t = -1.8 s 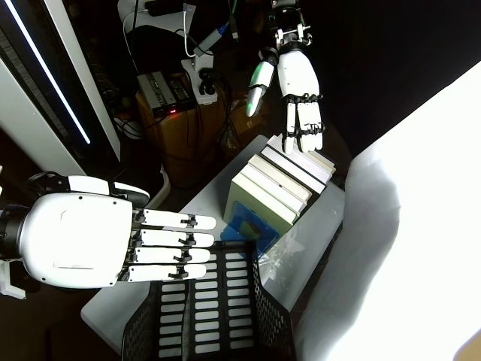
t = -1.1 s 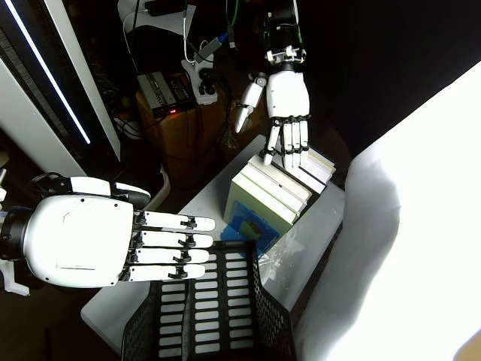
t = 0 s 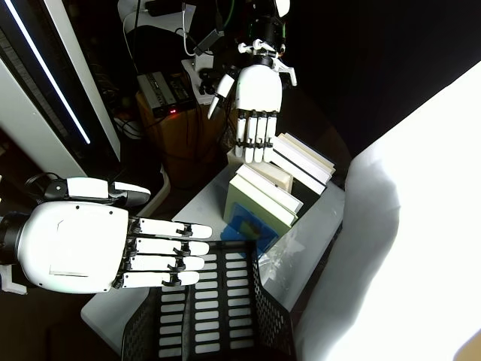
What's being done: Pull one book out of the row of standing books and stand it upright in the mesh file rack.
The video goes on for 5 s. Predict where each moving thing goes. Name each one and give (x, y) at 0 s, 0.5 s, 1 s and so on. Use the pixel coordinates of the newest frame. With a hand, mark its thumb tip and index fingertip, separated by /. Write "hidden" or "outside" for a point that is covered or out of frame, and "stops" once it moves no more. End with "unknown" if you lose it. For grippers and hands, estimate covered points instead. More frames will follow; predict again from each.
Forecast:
cream paperback book: (258, 182) (249, 178) (245, 175) stops
left white robot hand: (149, 195)/(210, 232) (147, 199)/(210, 233) (147, 201)/(208, 235) (143, 197)/(206, 229) (145, 175)/(213, 190) (194, 134)/(240, 143) (199, 162)/(270, 125) (197, 147)/(273, 105) (206, 145)/(273, 98) (209, 146)/(271, 100) (212, 149)/(269, 103)
right white robot hand: (209, 117)/(238, 156) (196, 109)/(222, 147) (188, 102)/(210, 140) (196, 93)/(220, 133) (246, 82)/(291, 114) (286, 74)/(339, 95) (304, 74)/(352, 83) (307, 68)/(351, 79) (307, 66)/(325, 73) (308, 67)/(326, 73) (309, 67)/(335, 73)

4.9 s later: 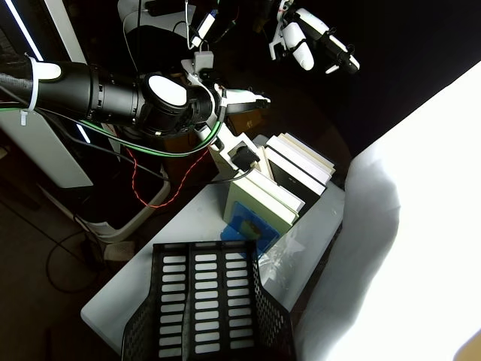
cream paperback book: (243, 172) (243, 172) (243, 172) (243, 173) (243, 174) (244, 173) (246, 166) (250, 154) (263, 139) (286, 121) (303, 118)
left white robot hand: (212, 147)/(269, 102) (216, 161)/(267, 111) (220, 174)/(265, 123) (222, 177)/(262, 132) (226, 176)/(257, 142) (228, 174)/(255, 146) (227, 166)/(256, 138) (229, 152)/(266, 126) (238, 134)/(291, 109) (255, 113)/(321, 82) (266, 109)/(338, 66)
right white robot hand: (309, 68)/(327, 72) (311, 65)/(353, 72) (311, 64)/(356, 68) (311, 63)/(356, 67) (311, 62)/(357, 66) (311, 61)/(356, 65) (312, 58)/(357, 65) (314, 56)/(360, 66) (315, 58)/(363, 68) (316, 60)/(364, 71) (316, 61)/(364, 74)

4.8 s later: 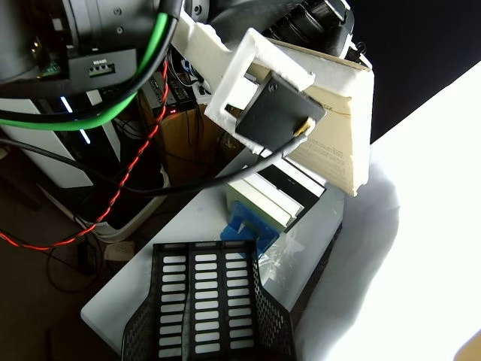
cream paperback book: (304, 111) (303, 128) (302, 145) (301, 162) (278, 194) (259, 224) (242, 241) (234, 256) (228, 266) (225, 268) (222, 271)
left white robot hand: (268, 100)/(340, 64) (262, 122)/(334, 70) (256, 144)/(329, 75) (250, 165)/(323, 81) (228, 205)/(296, 125) (216, 227)/(296, 146) (212, 244)/(290, 187) (208, 255)/(268, 218) (204, 262)/(255, 242) (202, 262)/(256, 252) (199, 262)/(257, 262)
right white robot hand: (316, 61)/(364, 74) (316, 62)/(363, 75) (315, 62)/(363, 77) (314, 63)/(362, 78) (313, 64)/(362, 80) (312, 64)/(361, 80) (310, 66)/(359, 82) (309, 67)/(358, 83) (308, 68)/(357, 84) (307, 70)/(356, 85) (305, 72)/(355, 86)

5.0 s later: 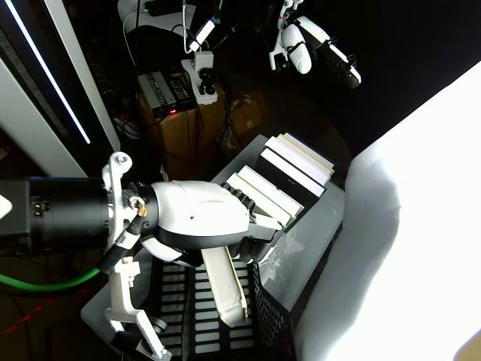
cream paperback book: (222, 271) (219, 275) (220, 278) (220, 277) (210, 284) (221, 282) (228, 283) (232, 286) stops
left white robot hand: (199, 262)/(257, 262) (199, 274)/(238, 286) (198, 279)/(242, 300) (202, 280)/(247, 300) (193, 283)/(230, 305) (201, 287)/(246, 297) (205, 291)/(251, 297) (209, 295)/(252, 300) (188, 297)/(225, 303) (154, 302)/(185, 308) (158, 295)/(184, 300)

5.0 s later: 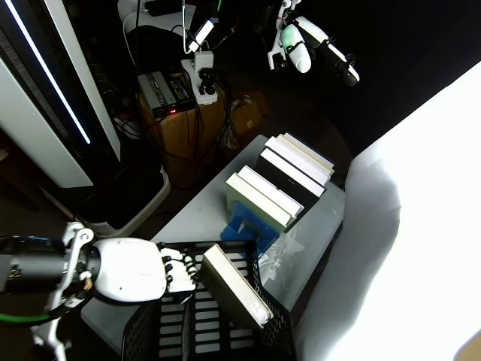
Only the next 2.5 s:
left white robot hand: (158, 295)/(184, 300) (178, 251)/(215, 255) (180, 237)/(231, 244) (174, 223)/(238, 236) (168, 183)/(228, 190) (144, 134)/(234, 140)
right white robot hand: (304, 71)/(352, 84) (304, 71)/(352, 84) (303, 71)/(352, 84) (303, 71)/(351, 83) (291, 67)/(347, 89) (262, 78)/(325, 111)

